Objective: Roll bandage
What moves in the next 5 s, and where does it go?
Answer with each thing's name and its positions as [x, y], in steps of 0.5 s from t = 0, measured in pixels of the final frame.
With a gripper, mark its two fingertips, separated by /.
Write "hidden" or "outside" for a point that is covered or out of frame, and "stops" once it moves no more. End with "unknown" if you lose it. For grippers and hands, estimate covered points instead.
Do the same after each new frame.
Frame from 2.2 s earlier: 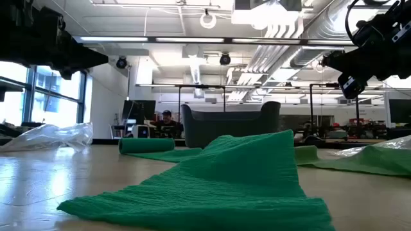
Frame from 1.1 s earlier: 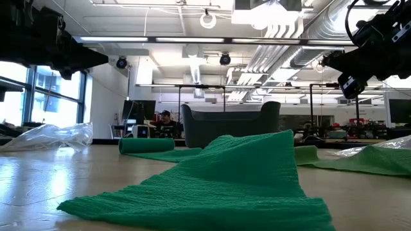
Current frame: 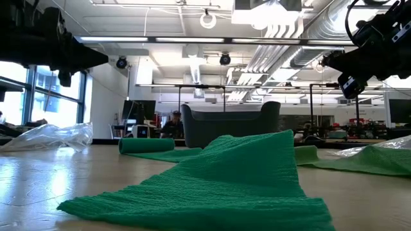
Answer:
clear plastic wrapper: [51, 137] [51, 137] [51, 137] [51, 137] [51, 138] [50, 139] [56, 139] [62, 139] [65, 139] stops
robot's left gripper: [109, 58]/[109, 58] [113, 27]/[113, 27] [139, 5]/[139, 5] [128, 92]/[129, 88] [98, 144]/[99, 145] [111, 145]/[113, 149] [120, 150]/[124, 152] [122, 147]/[125, 149] [131, 139]/[136, 140] [139, 132]/[144, 130] [141, 126]/[147, 123]

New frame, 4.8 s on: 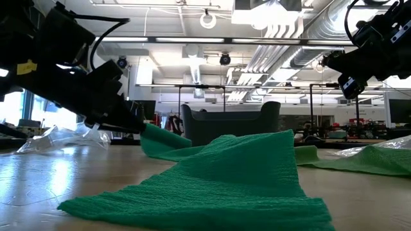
teal green bandage roll: [217, 171] [218, 170] [219, 169] [220, 168] [216, 150] [195, 85] [209, 52] [258, 40] [259, 90] [205, 114] [183, 107]
robot's left gripper: [140, 129]/[145, 127] [149, 123]/[155, 121] [168, 113]/[171, 112] [171, 115]/[171, 114] [176, 67]/[176, 67] outside outside outside outside [130, 19]/[130, 19] [126, 2]/[126, 2]

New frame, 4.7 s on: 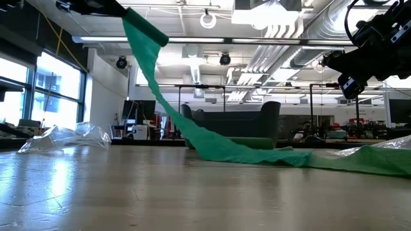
teal green bandage roll: [179, 119] [186, 99] [193, 79] [174, 74] [136, 80] [107, 85] [111, 85] [113, 85] [110, 85] [118, 85] [132, 88]
robot's left gripper: [127, 11]/[127, 11] outside outside outside outside outside outside outside outside outside outside
robot's right gripper: [327, 66]/[327, 66] [327, 66]/[327, 66] [316, 61]/[316, 61] [314, 14]/[314, 14] outside outside outside outside outside outside outside

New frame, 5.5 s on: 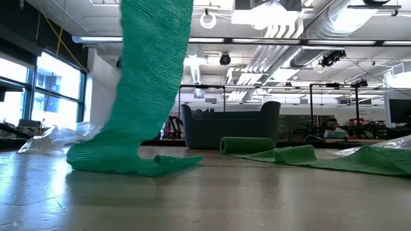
teal green bandage roll: [146, 90] [159, 94] [143, 88] [146, 94] [141, 100] [125, 105] [129, 108] [168, 91] [210, 56] [208, 44] [211, 35]
robot's left gripper: outside outside outside outside [124, 5]/[124, 5] [117, 31]/[117, 31] [117, 33]/[117, 33] [120, 37]/[120, 37] [129, 52]/[130, 52] [153, 78]/[153, 78] [194, 62]/[194, 62]
robot's right gripper: outside outside outside outside [211, 72]/[199, 75] [173, 132]/[160, 133] [168, 157]/[161, 158] [231, 82]/[231, 82] outside outside outside

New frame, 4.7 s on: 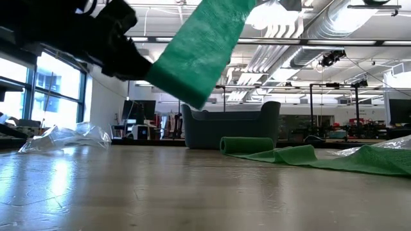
teal green bandage roll: [207, 40] [214, 31] [221, 23] [221, 17] [203, 18] [203, 15] [198, 11] [182, 8] [167, 6] [179, 16] [198, 21]
robot's left gripper: [168, 76]/[168, 76] [200, 43]/[200, 43] outside outside outside outside outside outside [124, 16]/[124, 16] [144, 45]/[144, 45] [163, 53]/[163, 53]
robot's right gripper: outside outside [253, 45]/[253, 45] [238, 80]/[238, 80] [232, 58]/[232, 58] [249, 48]/[249, 48] [259, 20]/[259, 20] outside outside outside outside

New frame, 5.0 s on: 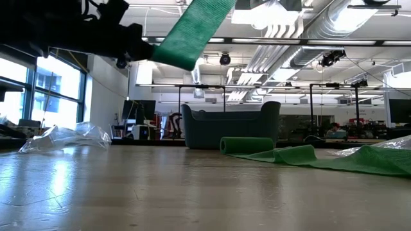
teal green bandage roll: [198, 21] [186, 15] [173, 9] [176, 15] [207, 27] [239, 28] [256, 7] [253, 17] [250, 29] [252, 16] [226, 11]
robot's left gripper: [163, 53]/[163, 53] [157, 43]/[157, 43] [135, 14]/[135, 14] [140, 41]/[140, 41] [172, 66]/[172, 66] [213, 65]/[213, 65] outside outside outside outside outside
robot's right gripper: outside outside outside outside outside outside outside [256, 83]/[256, 85] [262, 91]/[267, 95] [268, 46]/[264, 54] [238, 50]/[235, 60]

